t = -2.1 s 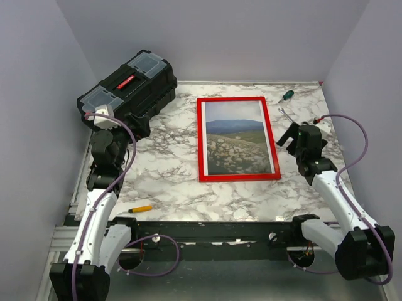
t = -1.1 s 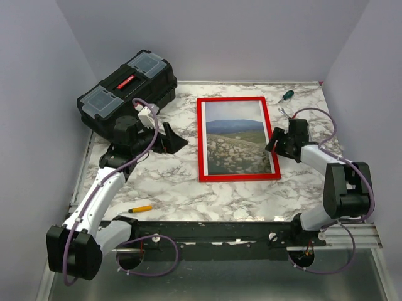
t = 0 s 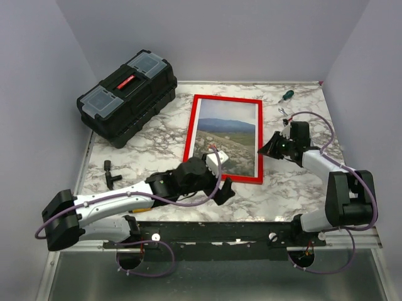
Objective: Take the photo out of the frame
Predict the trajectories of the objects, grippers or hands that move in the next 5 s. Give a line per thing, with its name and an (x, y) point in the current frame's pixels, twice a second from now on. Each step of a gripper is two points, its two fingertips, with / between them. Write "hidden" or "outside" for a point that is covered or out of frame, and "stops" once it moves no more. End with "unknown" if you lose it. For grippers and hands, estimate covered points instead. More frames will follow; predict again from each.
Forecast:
red picture frame with photo: (225, 137) (225, 137) (225, 137) (224, 137) (222, 136) (221, 136) (221, 136) (221, 136) (220, 135) (220, 135) (216, 134)
robot's left gripper: (219, 174)/(234, 191) (220, 173)/(236, 190) (221, 174)/(236, 191) (231, 172)/(244, 193) (241, 169)/(250, 190) (226, 172)/(240, 193) (223, 176)/(237, 196) (226, 177)/(239, 197) (236, 172)/(245, 193) (241, 166)/(245, 178) (241, 165)/(242, 170)
robot's right gripper: (259, 152)/(259, 152) (259, 155)/(264, 157) (258, 156)/(262, 158) (257, 155)/(261, 157) (257, 146)/(258, 147) (250, 154)/(259, 157) (253, 158)/(260, 160) (254, 161)/(255, 161) (253, 160)/(254, 161) (252, 159)/(254, 160) (246, 144)/(259, 150)

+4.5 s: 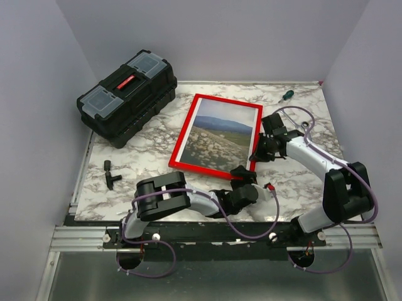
red picture frame with photo: (220, 135) (216, 134) (212, 133) (209, 132) (211, 131) (230, 130) (257, 132) (229, 140) (222, 148) (220, 157) (220, 157)
robot's left gripper: (241, 166)/(245, 179) (241, 165)/(243, 170) (232, 164)/(236, 169) (230, 167)/(234, 173) (230, 166)/(239, 178) (211, 153)/(231, 174) (175, 139)/(198, 147) (147, 147)/(169, 142) (116, 156)/(139, 146) (125, 156)/(148, 149) (166, 177)/(184, 172)
robot's right gripper: (252, 159)/(254, 160) (246, 145)/(259, 150) (242, 126)/(254, 136) (237, 127)/(246, 136) (234, 130)/(237, 132) (250, 119)/(254, 121) (258, 114)/(264, 114) (204, 134)/(210, 132) (193, 155)/(198, 152) (173, 173)/(190, 167) (222, 178)/(238, 178)

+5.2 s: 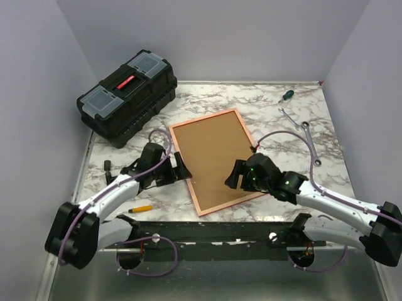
yellow-handled screwdriver: (137, 209) (137, 209) (137, 209) (144, 208) (151, 206) (197, 183) (212, 181) (209, 182) (207, 181) (200, 183) (192, 186)
robot's left gripper: (174, 181)/(191, 175) (196, 181)/(211, 176) (126, 151)/(147, 145) (95, 165)/(119, 156) (97, 165)/(121, 157) (133, 154)/(155, 150) (201, 181)/(212, 176) (203, 179)/(212, 172) (208, 173)/(208, 172) (201, 172)/(201, 171) (196, 187)/(197, 185)
robot's right gripper: (226, 181)/(241, 183) (230, 178)/(245, 180) (172, 199)/(184, 187) (143, 213)/(147, 198) (153, 208)/(153, 208) (204, 185)/(205, 184) (220, 192)/(221, 192) (215, 190)/(216, 189) (210, 189)/(211, 189) (205, 189)/(219, 184) (188, 192)/(202, 179)

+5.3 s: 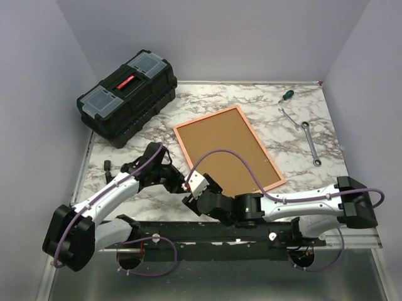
yellow-handled screwdriver: (187, 187) hidden hidden (217, 195) (221, 201) (217, 198) (212, 193) (213, 190) (212, 191) (209, 190) (208, 190)
robot's left gripper: (196, 188)/(197, 187) (196, 189)/(196, 188) (196, 187)/(197, 184) (177, 183)/(191, 169) (184, 174)/(196, 169) (188, 175)/(197, 171) (188, 177)/(194, 174) (185, 174)/(198, 168) (188, 169)/(193, 167) (191, 168)/(194, 167) (192, 168)/(193, 167)
robot's right gripper: (189, 198)/(200, 184) (193, 196)/(198, 189) (195, 190)/(198, 187) (216, 198)/(219, 196) (221, 203)/(224, 201) (216, 200)/(219, 199) (209, 196)/(212, 195) (209, 189)/(212, 188) (208, 192)/(211, 191) stops

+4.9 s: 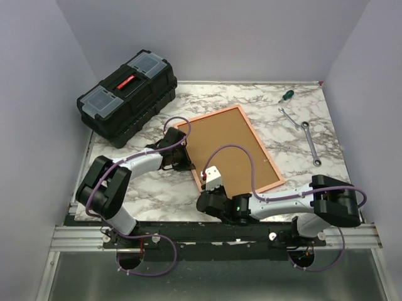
red picture frame with photo: (226, 154) (226, 154) (225, 156) (225, 156) (232, 173) (234, 179) stops
yellow-handled screwdriver: (208, 190) (206, 190) (214, 173) (232, 183) (230, 187) (220, 189) (205, 176) hidden hidden (203, 162) (201, 167)
robot's left gripper: (192, 168)/(193, 167) (192, 168)/(194, 168) (185, 172)/(197, 168) (187, 167)/(193, 165) (196, 183)/(200, 182) (179, 164)/(193, 159) (183, 157)/(188, 155) (180, 158)/(191, 154) (183, 156)/(190, 153) (183, 156)/(190, 153) (179, 156)/(191, 151)
robot's right gripper: (207, 192)/(210, 191) (206, 188)/(209, 187) (212, 176)/(215, 175) (231, 185)/(235, 184) (230, 187)/(233, 187) (218, 190)/(221, 189) (203, 179)/(206, 178) (199, 177)/(202, 176) (198, 174)/(201, 173) (202, 165)/(205, 165) (196, 166)/(199, 165)

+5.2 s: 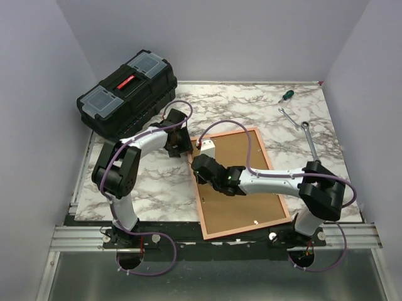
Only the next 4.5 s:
robot's right gripper: (196, 171)/(199, 170) (196, 172)/(199, 171) (199, 172)/(203, 171) (199, 173)/(202, 172) (197, 174)/(200, 173) (196, 172)/(199, 171) (196, 168)/(199, 168) (196, 166)/(199, 166) (195, 160)/(199, 160) (205, 149)/(208, 149)

